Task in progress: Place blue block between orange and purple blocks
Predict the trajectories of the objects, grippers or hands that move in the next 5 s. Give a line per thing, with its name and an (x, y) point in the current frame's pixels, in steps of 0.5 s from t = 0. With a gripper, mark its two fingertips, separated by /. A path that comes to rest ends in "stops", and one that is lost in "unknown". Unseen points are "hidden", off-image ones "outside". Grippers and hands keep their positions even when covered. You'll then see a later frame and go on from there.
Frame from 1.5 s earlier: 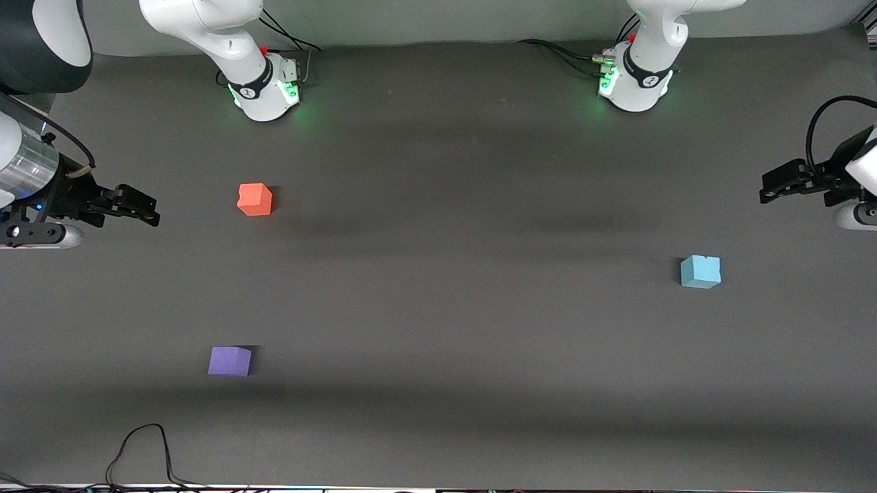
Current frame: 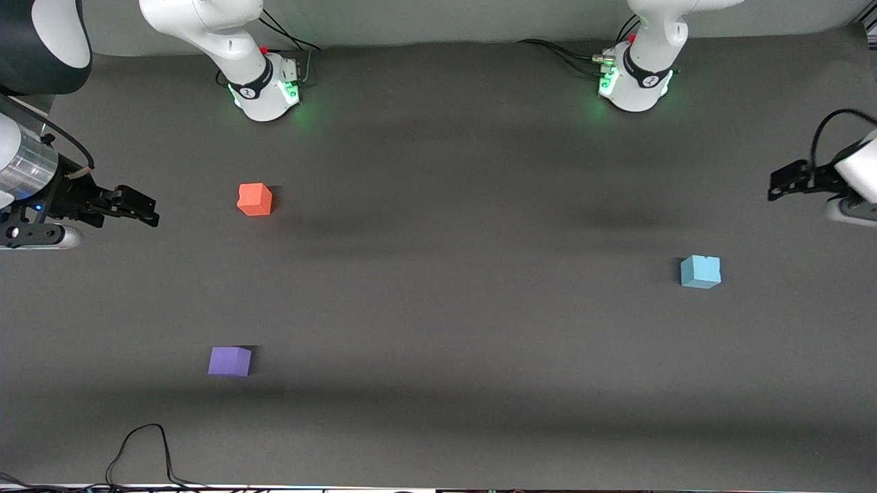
light blue block: (700, 271) (700, 271) (700, 271) (700, 271) (700, 271) (699, 270) (696, 268) (602, 255) (469, 235) (416, 226) (414, 226)
robot's left gripper: (773, 195)/(829, 204) (726, 231)/(773, 239) (699, 250)/(741, 260) (684, 258)/(723, 267) (680, 263)/(719, 272) (688, 271)/(713, 277) (695, 270)/(721, 274) (587, 251)/(615, 250) (433, 228)/(457, 225) (402, 226)/(422, 225) (397, 236)/(433, 234)

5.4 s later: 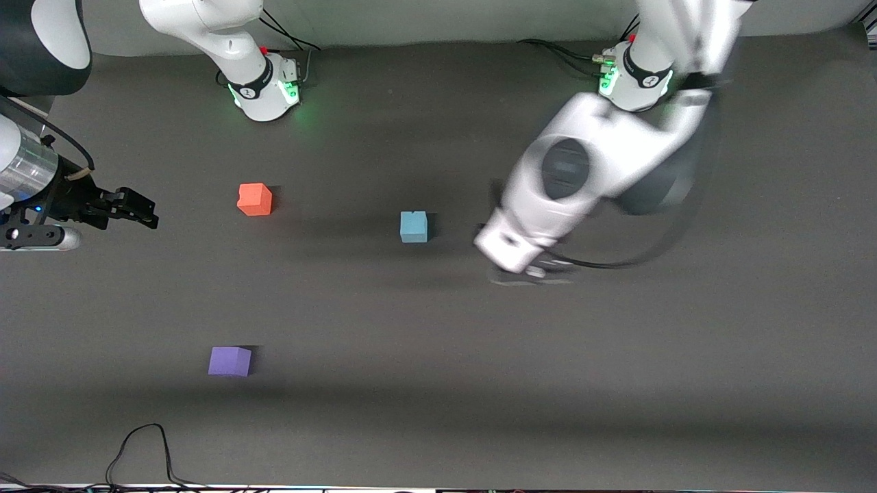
light blue block: (414, 226) (414, 226) (414, 226) (414, 226) (414, 226) (414, 226) (396, 230) (354, 238) (259, 253) (236, 265) (239, 271)
robot's left gripper: (489, 246)/(536, 244) (690, 223)/(741, 226) (753, 192)/(810, 195) (758, 203)/(816, 205) stops
robot's right gripper: (108, 224)/(154, 224) (146, 222)/(196, 221) (279, 219)/(327, 220) (353, 229)/(395, 229) (386, 230)/(422, 229) (395, 227)/(429, 226) (401, 226)/(422, 226) (345, 233)/(369, 233) (231, 249)/(254, 249) (214, 262)/(236, 263) (231, 270)/(251, 269)

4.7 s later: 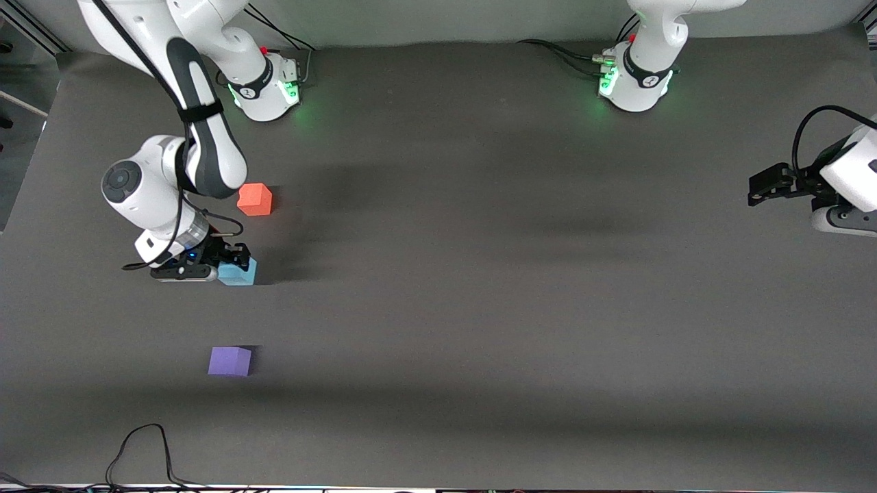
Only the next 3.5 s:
robot's right gripper: (224, 267)/(244, 267) (232, 270)/(251, 269) (231, 271)/(252, 270) (224, 272)/(257, 271) (206, 282)/(240, 279) (164, 278)/(204, 275) (87, 251)/(135, 246) (94, 232)/(144, 226)

